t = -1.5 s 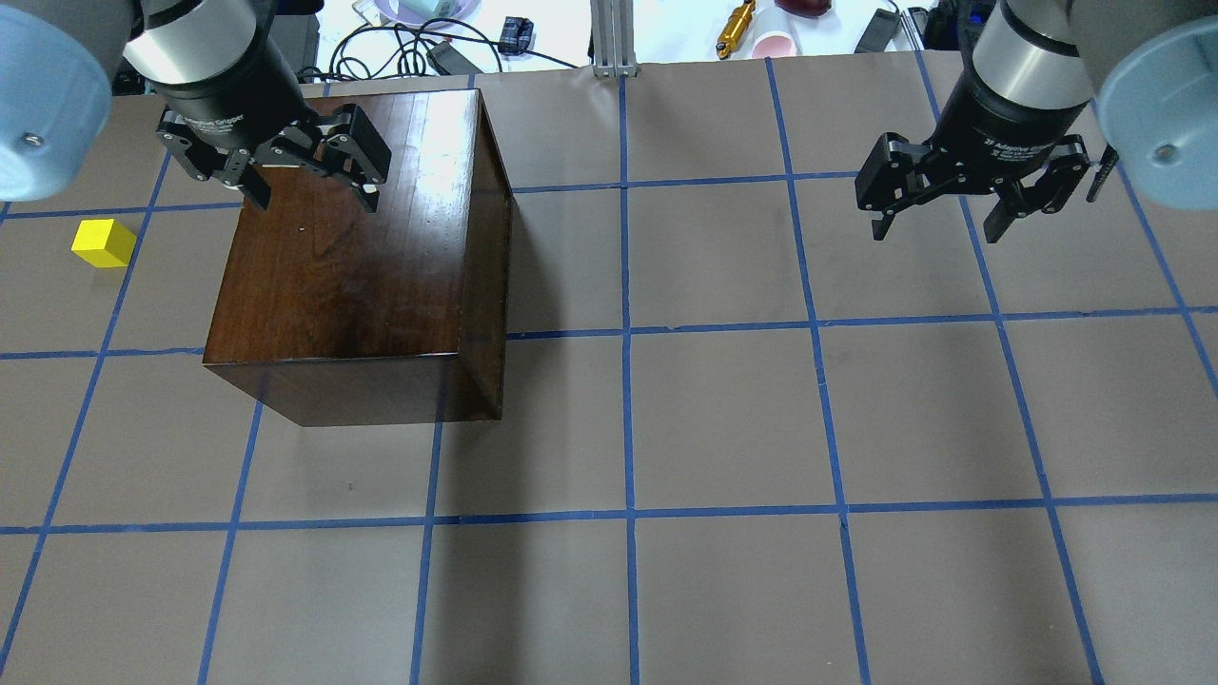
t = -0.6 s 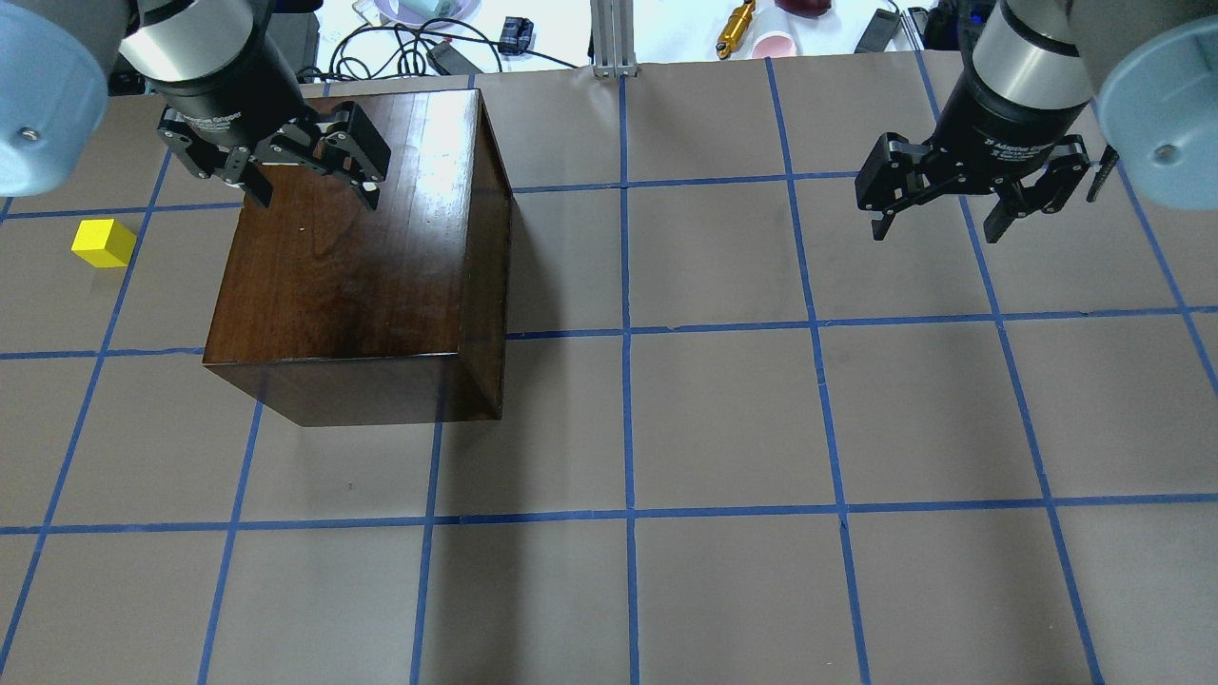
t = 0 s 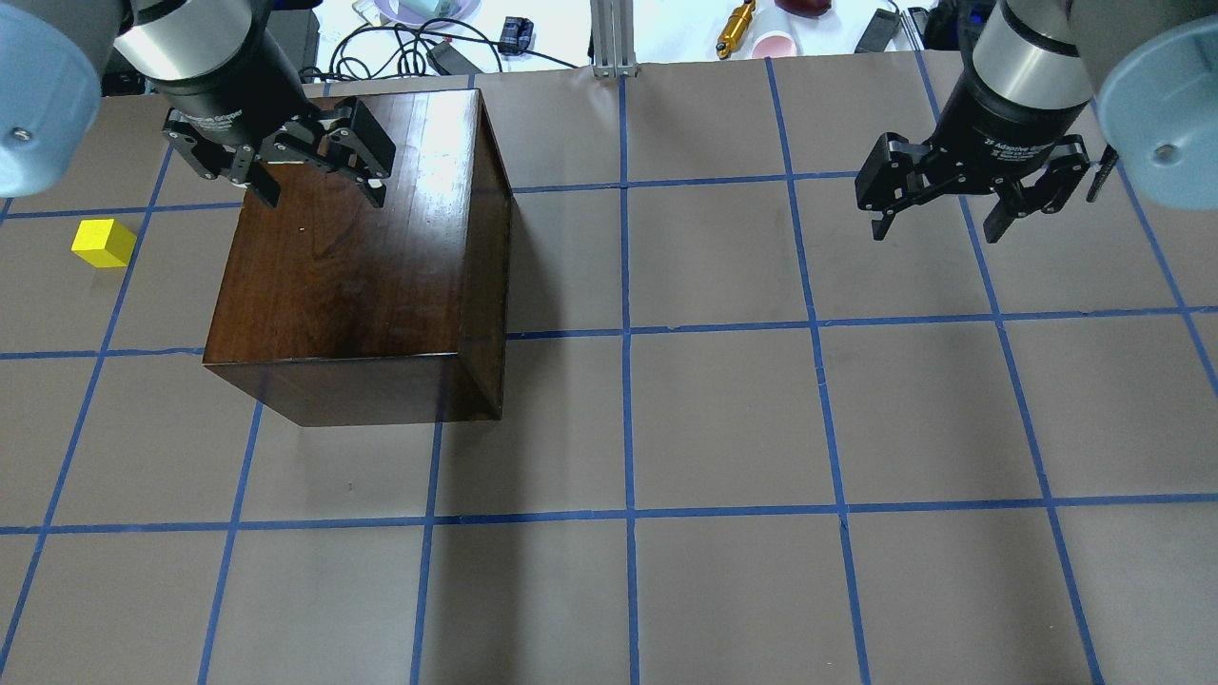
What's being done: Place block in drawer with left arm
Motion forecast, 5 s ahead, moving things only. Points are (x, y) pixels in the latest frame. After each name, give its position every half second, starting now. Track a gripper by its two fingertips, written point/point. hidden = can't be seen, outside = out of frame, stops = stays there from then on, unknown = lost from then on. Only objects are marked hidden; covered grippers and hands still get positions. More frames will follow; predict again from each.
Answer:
robot's left gripper: (282, 197)/(379, 196) (283, 196)/(380, 194) (274, 180)/(365, 177) (190, 173)/(273, 172) (157, 182)/(228, 181) (161, 201)/(218, 189) (176, 236)/(224, 218) (198, 263)/(243, 242) (209, 270)/(254, 246) (214, 277)/(259, 253) (218, 281)/(262, 257)

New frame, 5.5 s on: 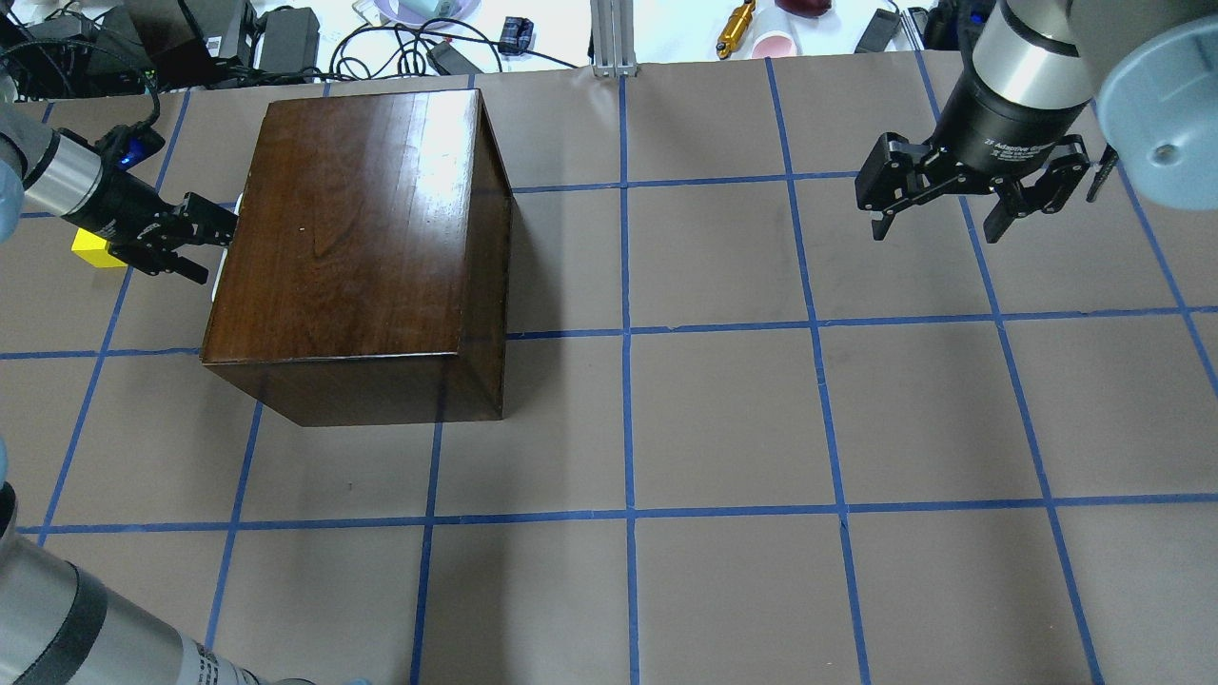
wooden drawer: (343, 245) (332, 247) (323, 247) (314, 249) (309, 249) (297, 251) (289, 252) (285, 253) (276, 253) stops
robot's left gripper: (212, 277)/(257, 255) (197, 270)/(244, 252) (182, 265)/(231, 250) (170, 265)/(220, 251) (165, 266)/(215, 255) (148, 268)/(201, 258) (138, 267)/(191, 259) (133, 269)/(185, 262) (123, 270)/(177, 264) (122, 268)/(173, 263) (115, 265)/(167, 260)

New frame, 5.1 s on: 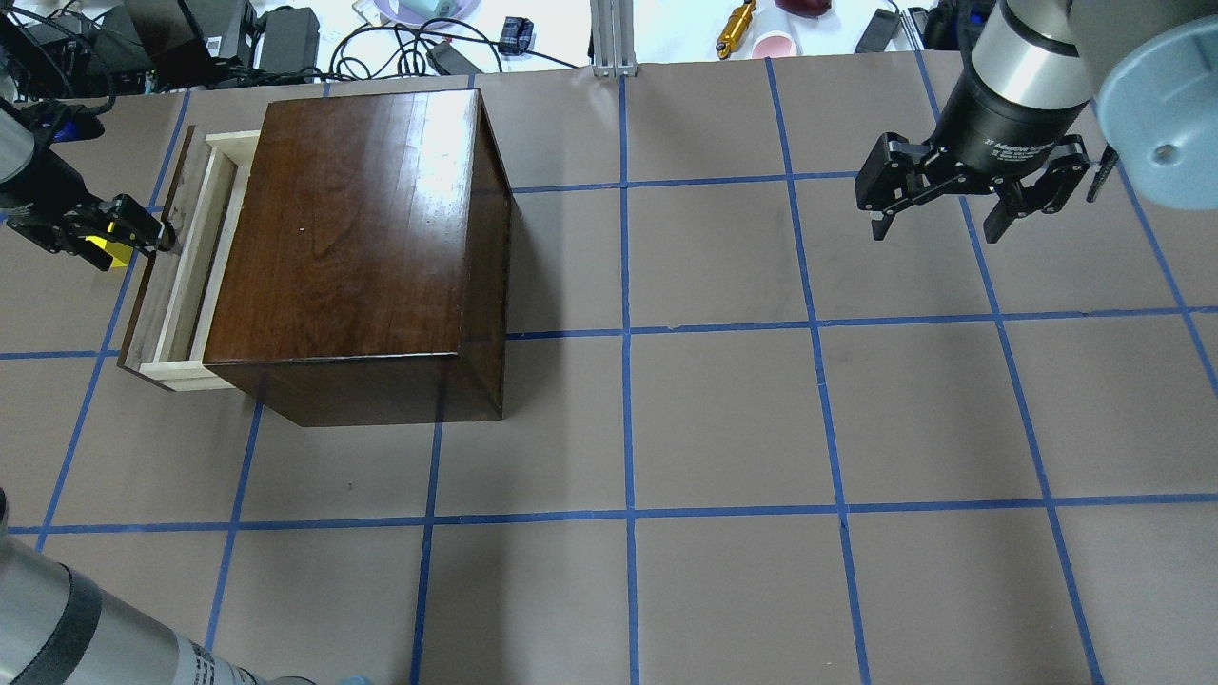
wooden drawer: (268, 253) (265, 254) (261, 254) (257, 255) (252, 255) (247, 255) stops
robot's left gripper: (113, 265)/(165, 260) (110, 267)/(163, 262) (105, 263)/(157, 259) (97, 262)/(150, 258) (91, 264)/(143, 261) (86, 263)/(139, 261) (81, 264)/(134, 262) (74, 257)/(128, 255) (71, 254)/(125, 252) (52, 225)/(108, 224) (46, 212)/(99, 211)

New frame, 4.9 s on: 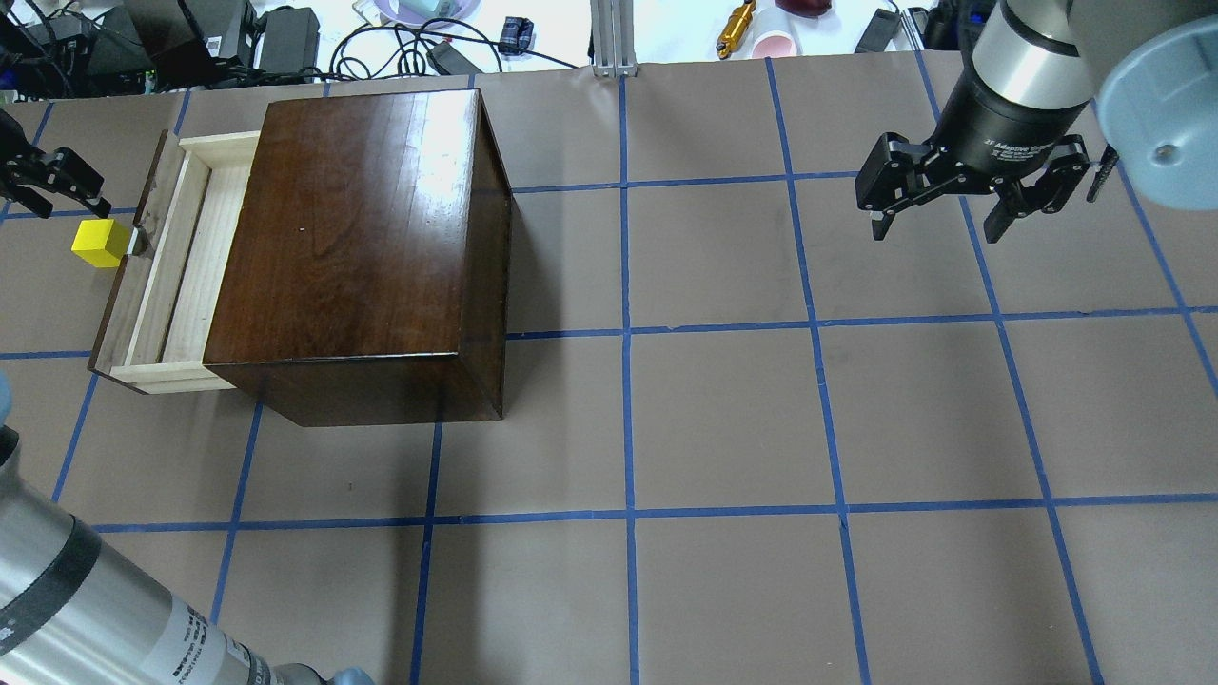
yellow block: (105, 244) (105, 244) (105, 244) (105, 244) (105, 244) (105, 244) (102, 244) (94, 240) (73, 229) (49, 227) (39, 233)
robot's left gripper: (50, 213)/(104, 212) (39, 209)/(90, 210) (49, 206)/(97, 207) (64, 217)/(110, 220) (68, 227)/(113, 231) (76, 235)/(119, 238) (84, 240)/(123, 243) (89, 239)/(118, 242) (63, 225)/(94, 227) (38, 222)/(72, 225) (23, 232)/(63, 231)

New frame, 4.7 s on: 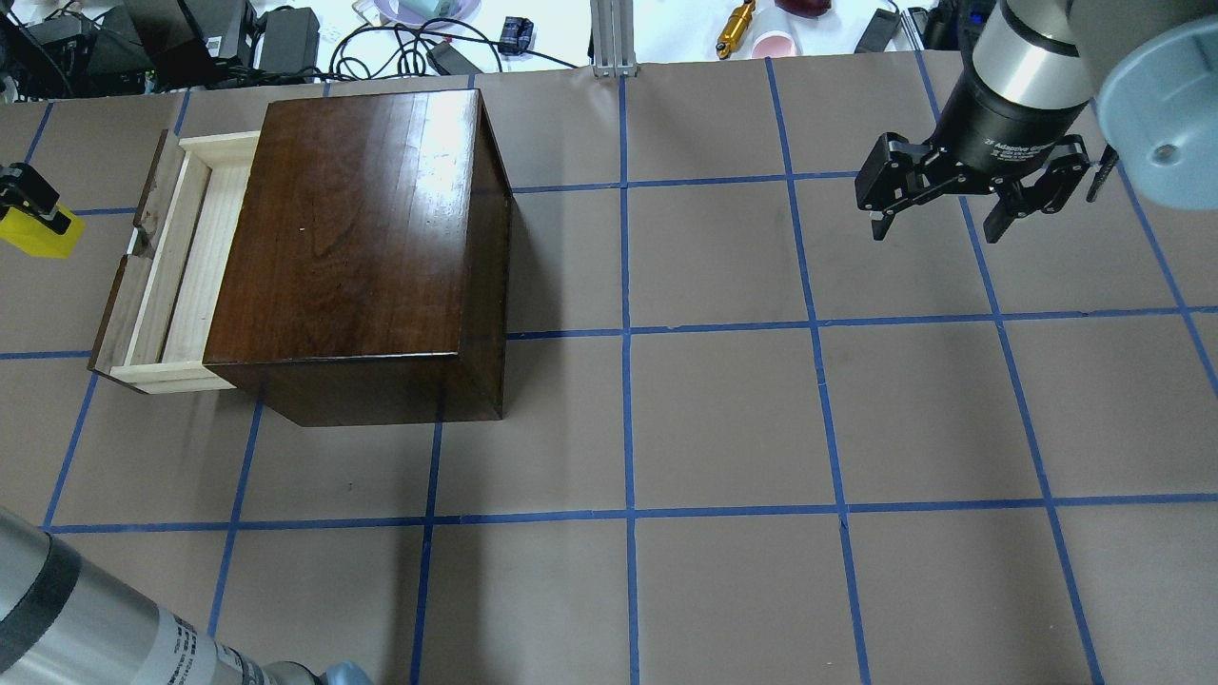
yellow block: (40, 230) (38, 235) (100, 235) (154, 236) (173, 242) (190, 247) (199, 250) stops
robot's left gripper: (29, 226)/(65, 228) (25, 234)/(66, 231) (78, 232)/(122, 225) (139, 234)/(183, 228) (163, 241)/(204, 236) (185, 250)/(224, 245) (194, 252)/(234, 248) (167, 242)/(236, 234) (130, 227)/(206, 219) (101, 218)/(188, 212) (80, 236)/(176, 230)

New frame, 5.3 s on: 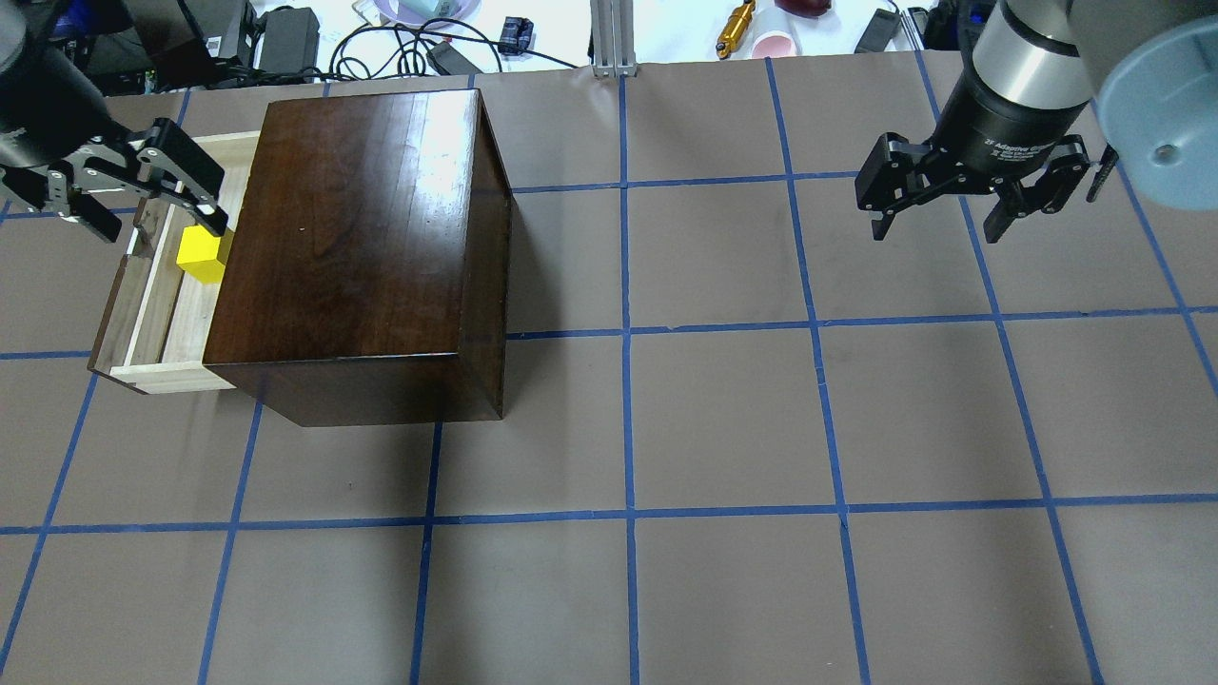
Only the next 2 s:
robot's left gripper: (124, 234)/(223, 227) (245, 232)/(346, 232) (267, 232)/(367, 233) stops

